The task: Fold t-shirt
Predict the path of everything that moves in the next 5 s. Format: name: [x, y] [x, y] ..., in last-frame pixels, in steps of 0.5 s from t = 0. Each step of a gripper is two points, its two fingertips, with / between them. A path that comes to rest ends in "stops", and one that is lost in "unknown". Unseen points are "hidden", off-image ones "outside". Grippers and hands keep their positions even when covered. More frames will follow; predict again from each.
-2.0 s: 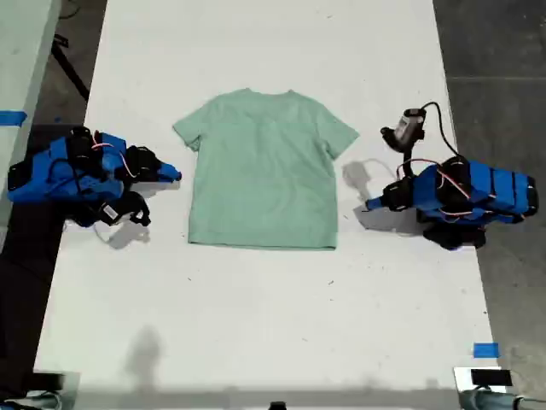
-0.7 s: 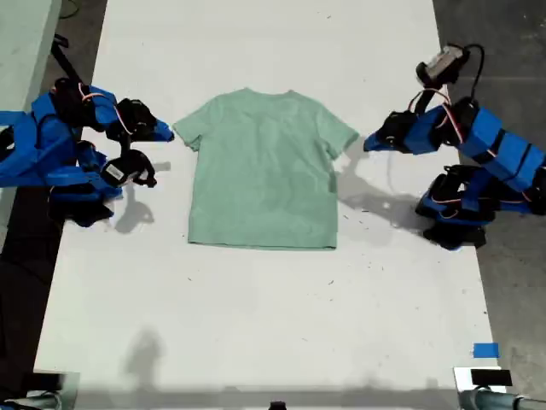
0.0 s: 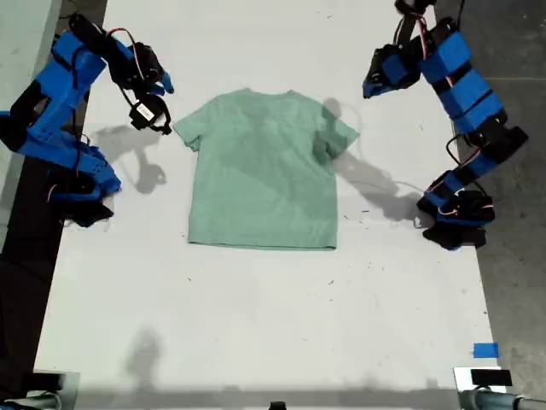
robot's left gripper: [165, 93]/[167, 92] [166, 95]/[184, 91] [166, 95]/[184, 91] [166, 95]/[184, 91] [166, 97]/[185, 94] [167, 97]/[185, 93] [169, 100]/[188, 97] [176, 103]/[195, 100] [184, 122]/[202, 119] [191, 123]/[203, 122] [189, 106]/[189, 106]
robot's right gripper: [368, 93]/[368, 93] [373, 105]/[349, 102] [364, 135]/[344, 136] [365, 129]/[364, 129] [336, 107]/[335, 107] [300, 137]/[299, 137] [292, 129]/[274, 129] [335, 90]/[320, 88] [339, 101]/[328, 100] [352, 108]/[343, 107] [361, 114]/[353, 113]

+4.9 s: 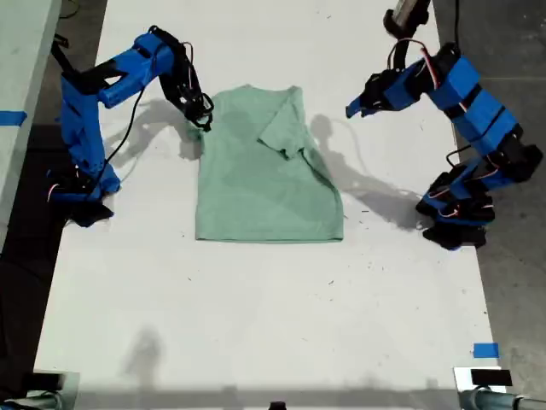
robot's left gripper: [190, 114]/[190, 113] [217, 99]/[217, 99] [251, 107]/[262, 106] [241, 106]/[260, 109] [199, 197]/[216, 205] [201, 208]/[218, 216] [200, 209]/[217, 217] [200, 210]/[217, 218] [200, 210]/[216, 219] [199, 211]/[216, 219] [186, 221]/[205, 228]
robot's right gripper: [361, 112]/[352, 111] [366, 119]/[357, 118] [374, 128]/[366, 127] [372, 142]/[364, 141] [358, 201]/[341, 202] [343, 213]/[326, 215] [339, 219]/[334, 220] [333, 214]/[332, 215] [294, 229]/[294, 229] [290, 220]/[271, 225] [318, 195]/[302, 198]

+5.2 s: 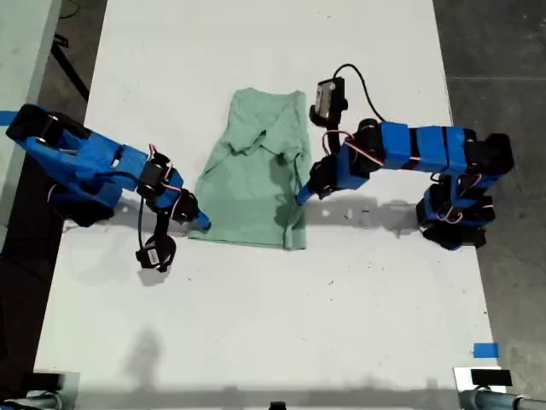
mint green t-shirt: [257, 173] [249, 174] [253, 178] [258, 181] stops
robot's left gripper: [185, 223]/[204, 229] [188, 221]/[192, 221] [208, 224]/[209, 224] [229, 243]/[230, 243] [241, 241]/[252, 247] [236, 221]/[254, 231] [178, 215]/[180, 216] [209, 231]/[228, 240] [228, 246]/[248, 256] [239, 245]/[242, 246] [234, 250]/[235, 250]
robot's right gripper: [319, 196]/[303, 199] [322, 196]/[308, 197] [322, 198]/[309, 199] [322, 200]/[310, 201] [322, 201]/[311, 202] [326, 202]/[314, 203] [341, 218]/[341, 218] [322, 227]/[301, 231] [311, 239]/[288, 245] [299, 247]/[297, 247] [301, 239]/[299, 239]

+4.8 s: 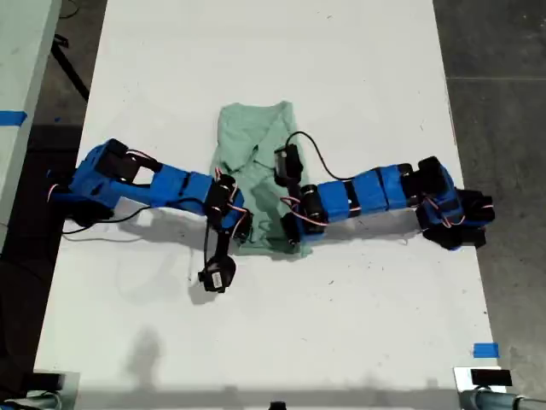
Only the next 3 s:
mint green t-shirt: [260, 180] [261, 190] [261, 174] [261, 161] stops
robot's left gripper: [237, 244]/[238, 245] [232, 260]/[233, 260] [242, 193]/[243, 193] [241, 151]/[241, 151] [225, 113]/[248, 111] [189, 137]/[204, 134] [173, 169]/[174, 168]
robot's right gripper: [301, 243]/[299, 243] [302, 247]/[300, 248] [292, 185]/[290, 186] [288, 149]/[287, 149] [308, 117]/[287, 116] [359, 139]/[349, 137] [377, 194]/[377, 194]

